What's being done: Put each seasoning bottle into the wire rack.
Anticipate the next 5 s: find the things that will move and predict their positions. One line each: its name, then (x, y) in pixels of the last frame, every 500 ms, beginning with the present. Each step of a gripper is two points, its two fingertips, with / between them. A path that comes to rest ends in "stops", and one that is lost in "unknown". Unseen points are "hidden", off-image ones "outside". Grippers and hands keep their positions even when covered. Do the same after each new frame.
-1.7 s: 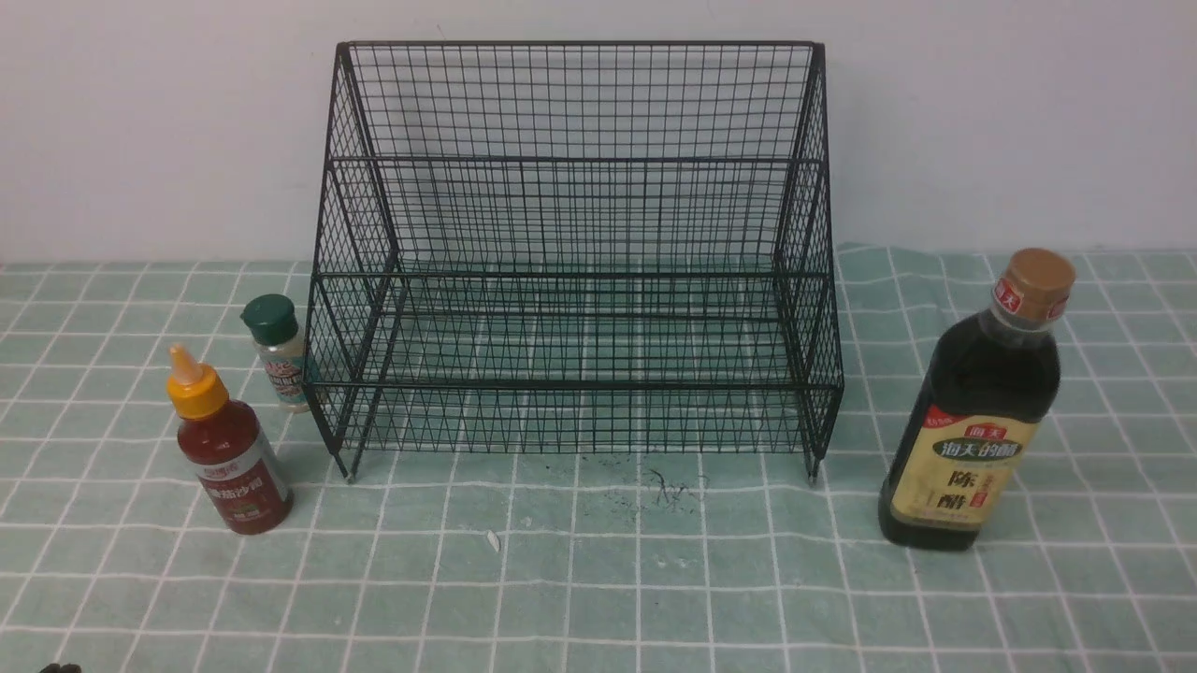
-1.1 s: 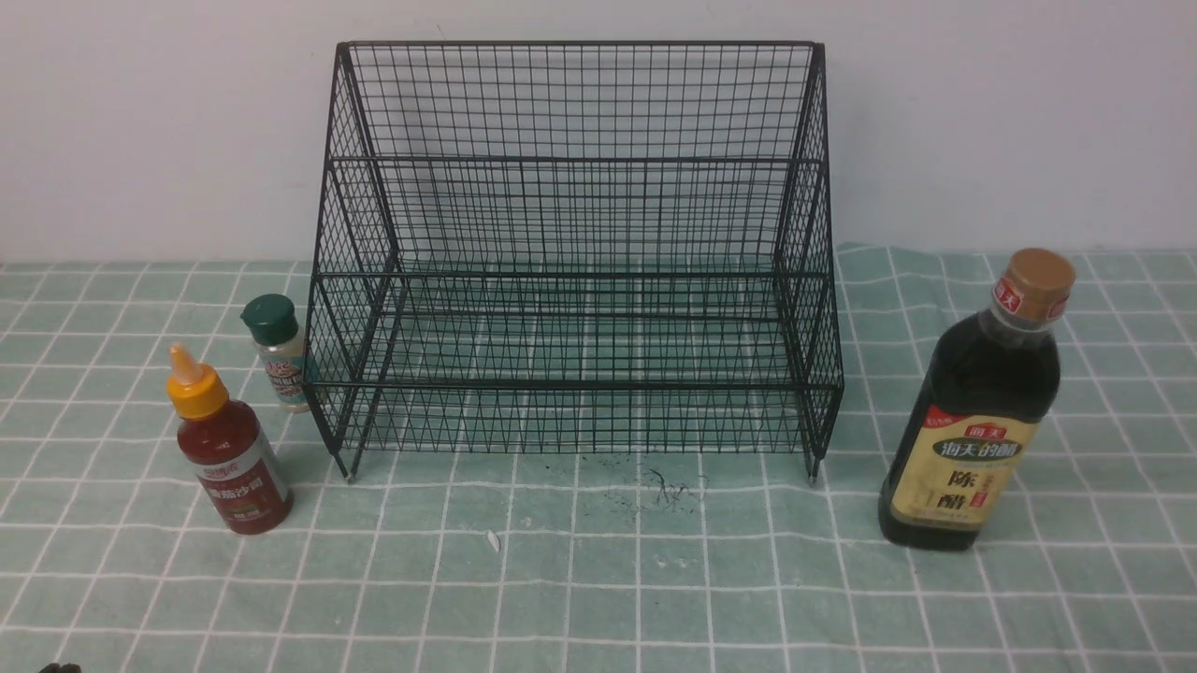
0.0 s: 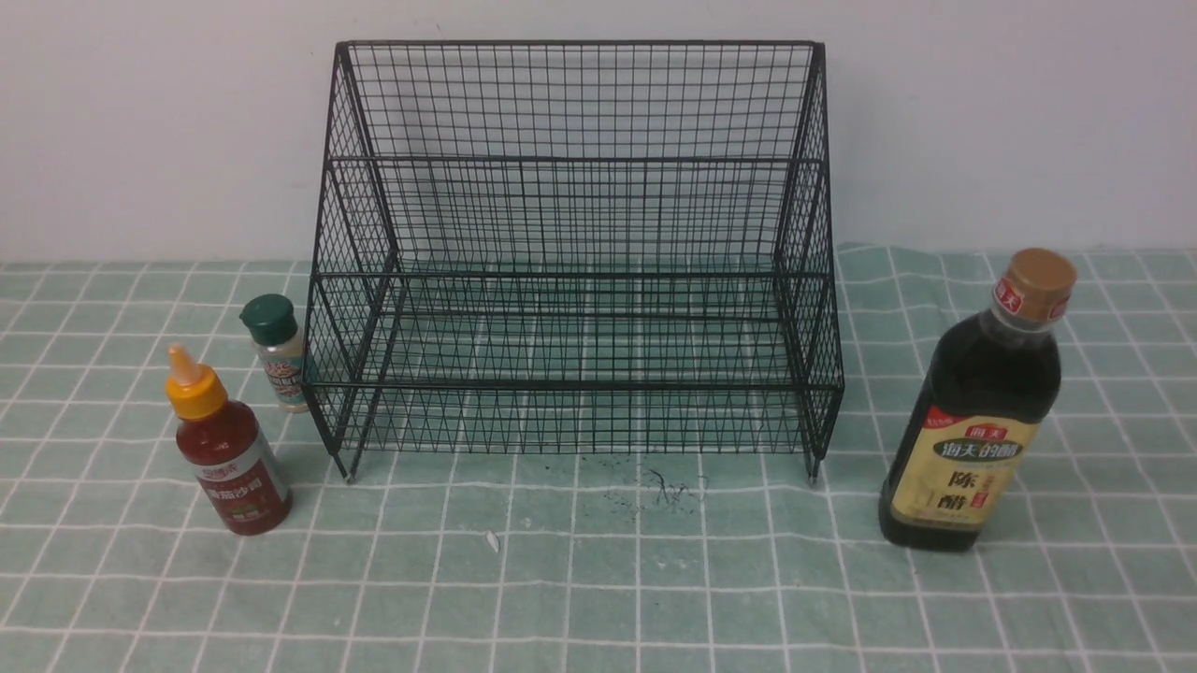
dark vinegar bottle: (976, 408) (976, 408) (976, 408) (998, 412) (966, 347) (831, 233) (763, 253) (749, 293) stops
robot's left gripper: outside (8, 552)/(8, 552) outside outside outside outside outside (100, 658)/(100, 658) (6, 461)/(6, 461) (127, 360)/(146, 360) (158, 383)/(251, 390)
robot's right gripper: outside outside (1080, 219)/(1166, 213) (975, 316)/(1025, 309) (1043, 155)/(1098, 147) (801, 38)/(852, 29) (740, 122)/(787, 113) (724, 174)/(770, 165) (795, 57)/(878, 42) outside outside

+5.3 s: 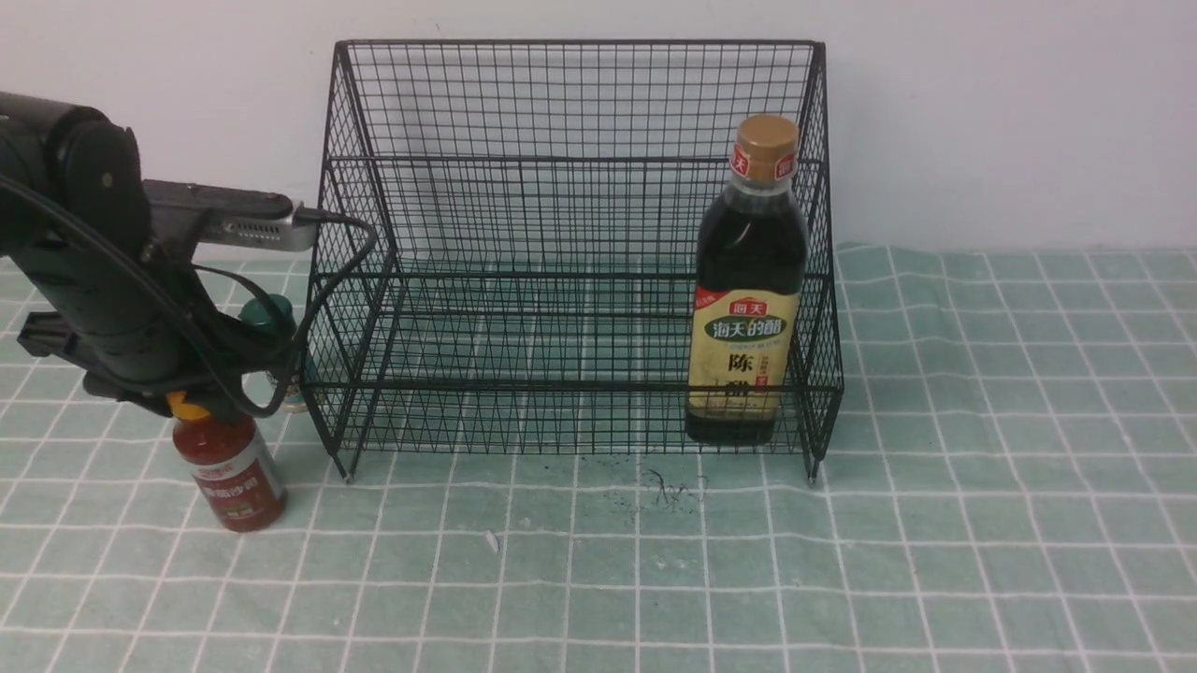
dark vinegar bottle: (746, 290) (746, 290) (729, 277) stops
red sauce bottle with orange cap: (221, 451) (239, 153) (374, 108) (383, 170) (408, 211) (422, 234) (432, 252) stops
small shaker with green cap: (282, 351) (282, 351) (292, 323) (294, 312) stops
robot's left gripper: (184, 407)/(230, 411) (182, 92)/(238, 94) (336, 85)/(382, 87) (347, 131)/(393, 136) (386, 156)/(427, 162) (398, 203)/(442, 212) (328, 110)/(375, 122) (151, 162)/(152, 162) (225, 269)/(279, 272) (245, 267)/(312, 271) (264, 276)/(307, 279)

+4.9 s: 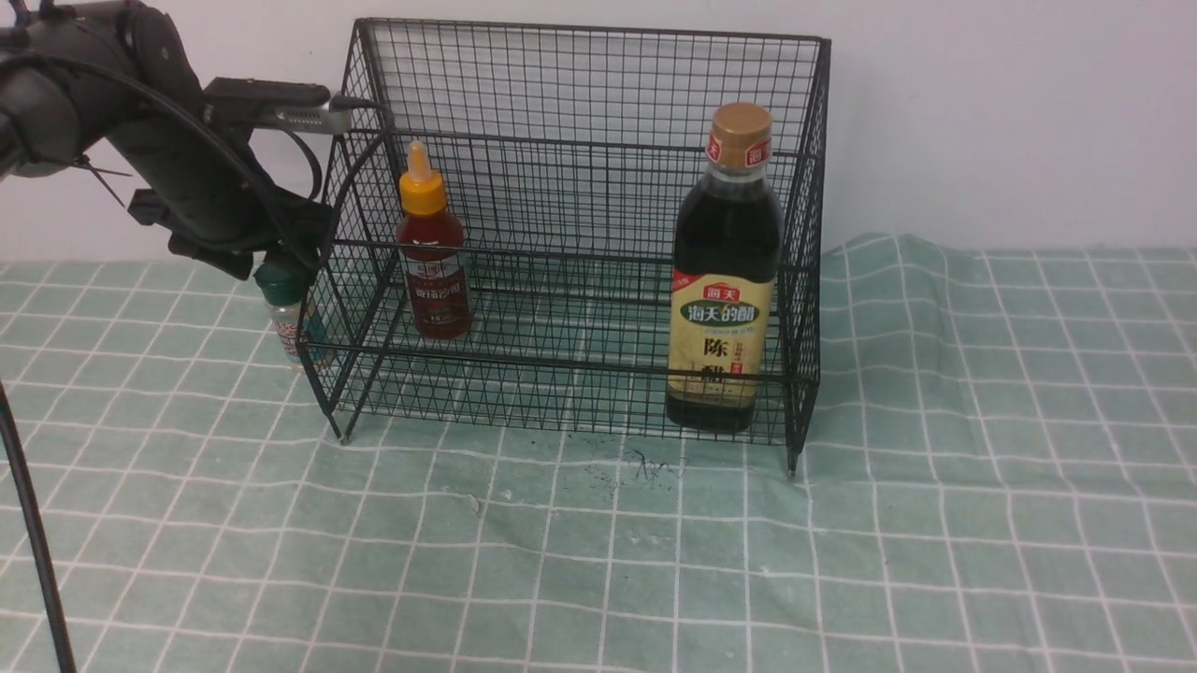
small shaker with green cap: (294, 312) (251, 314) (321, 193) (374, 249) (402, 316) (413, 335) stops
robot's left gripper: (259, 271)/(311, 274) (226, 265)/(270, 271) outside/(285, 8) (345, 191)/(395, 205) (381, 268)/(426, 280) (386, 296)/(434, 308) (362, 150)/(409, 159) (96, 81)/(96, 81) outside outside outside

